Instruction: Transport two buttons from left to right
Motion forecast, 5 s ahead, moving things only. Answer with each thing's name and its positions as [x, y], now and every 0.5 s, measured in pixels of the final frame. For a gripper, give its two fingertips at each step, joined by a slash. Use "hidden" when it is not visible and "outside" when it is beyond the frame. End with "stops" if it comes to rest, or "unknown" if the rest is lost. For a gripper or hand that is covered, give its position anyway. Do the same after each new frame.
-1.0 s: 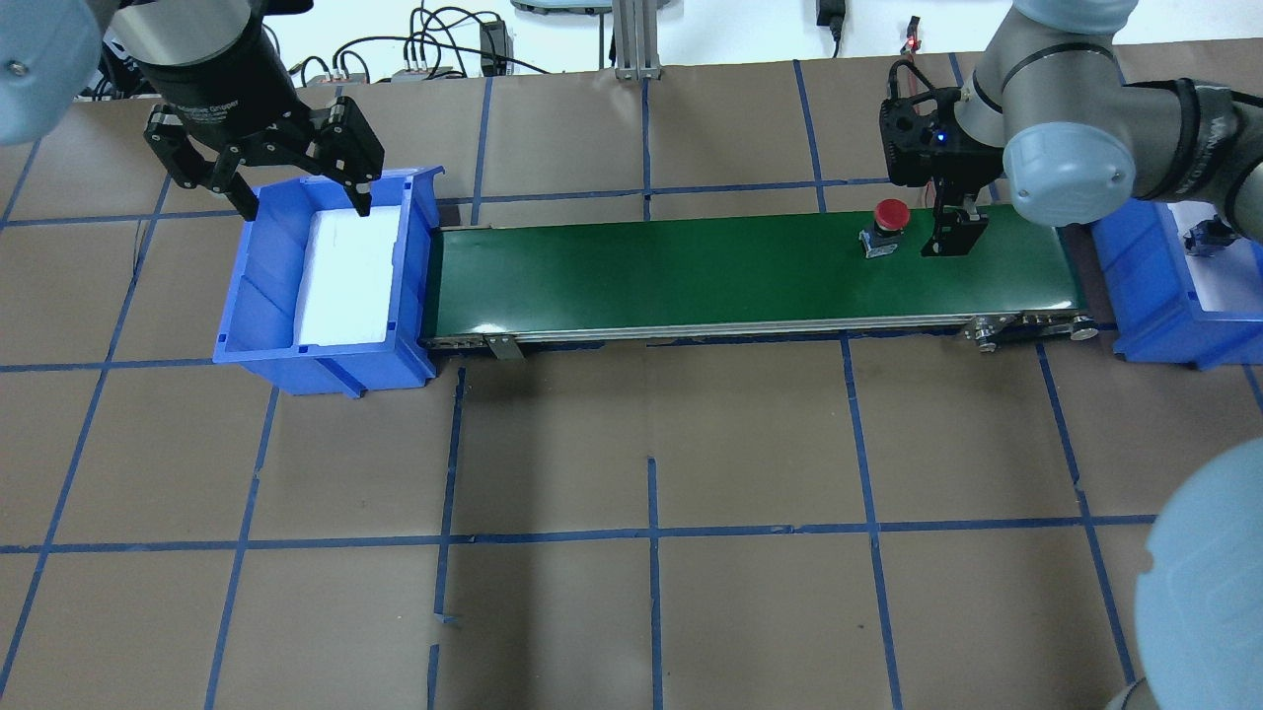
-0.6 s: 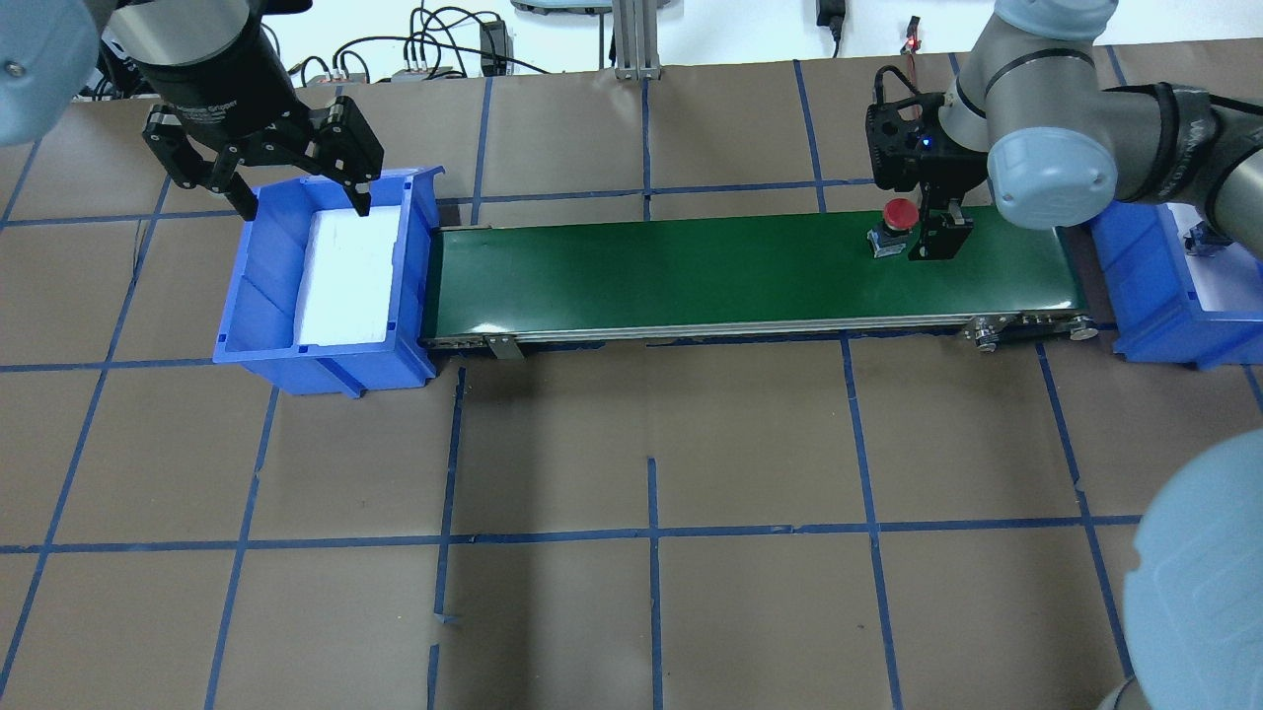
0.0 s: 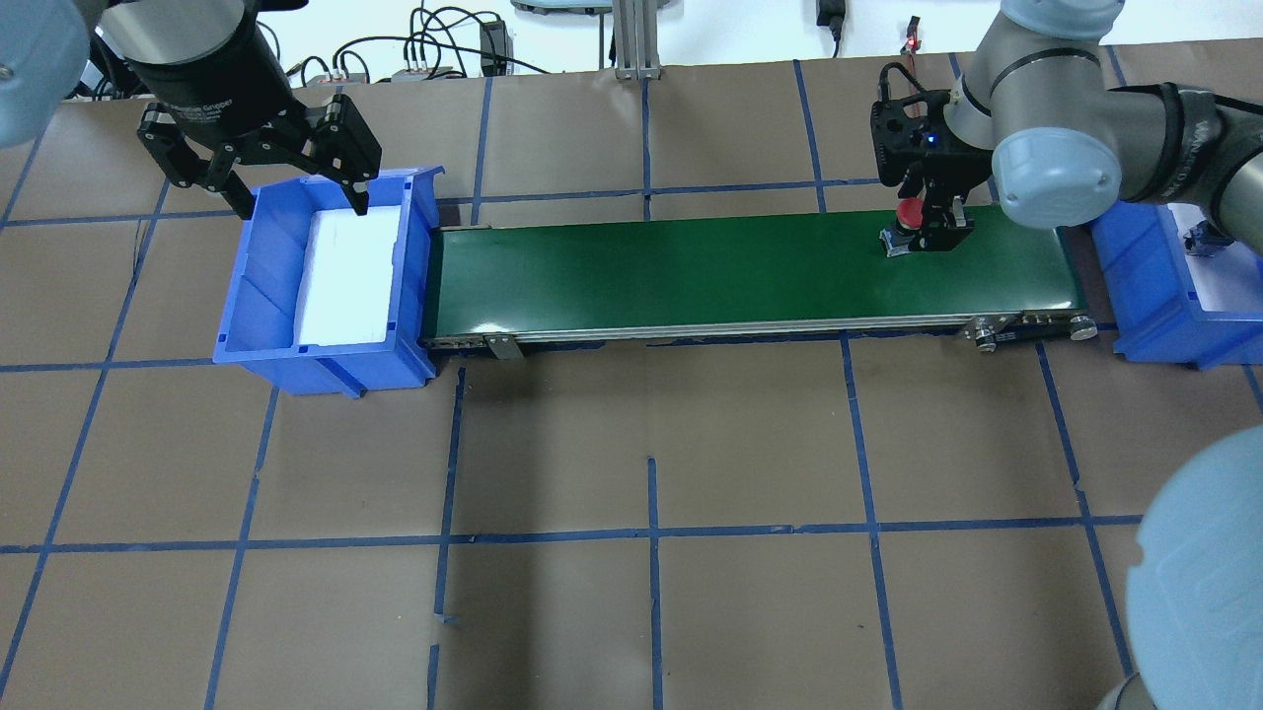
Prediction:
red push button: [904, 225] [926, 207] [1025, 152] [1157, 139] [1248, 142] [1242, 182] [1205, 197] [1183, 203] [1166, 205] stops
robot's right gripper: [919, 250]/[908, 193] [925, 223]/[921, 197] [1027, 167]/[1026, 140] [1205, 128]/[1208, 98] outside outside [1217, 210]/[1220, 184] [1186, 216]/[1190, 191] [1170, 225]/[1174, 192] [1208, 204]/[1216, 139] [1240, 159]/[1244, 90]

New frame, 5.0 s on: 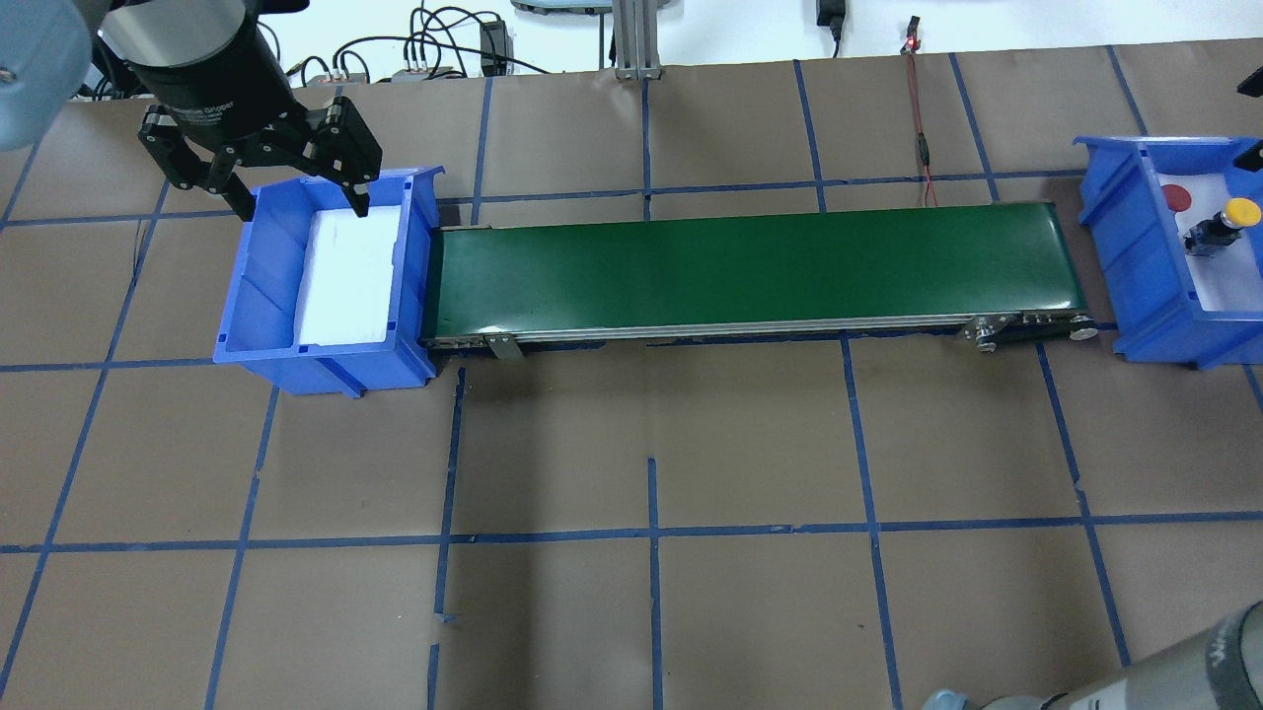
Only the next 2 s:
robot's right gripper: [1241, 161]/[1245, 92] [1088, 131]/[1110, 66] [894, 148]/[953, 92] [832, 164]/[926, 143] [827, 173]/[924, 163]

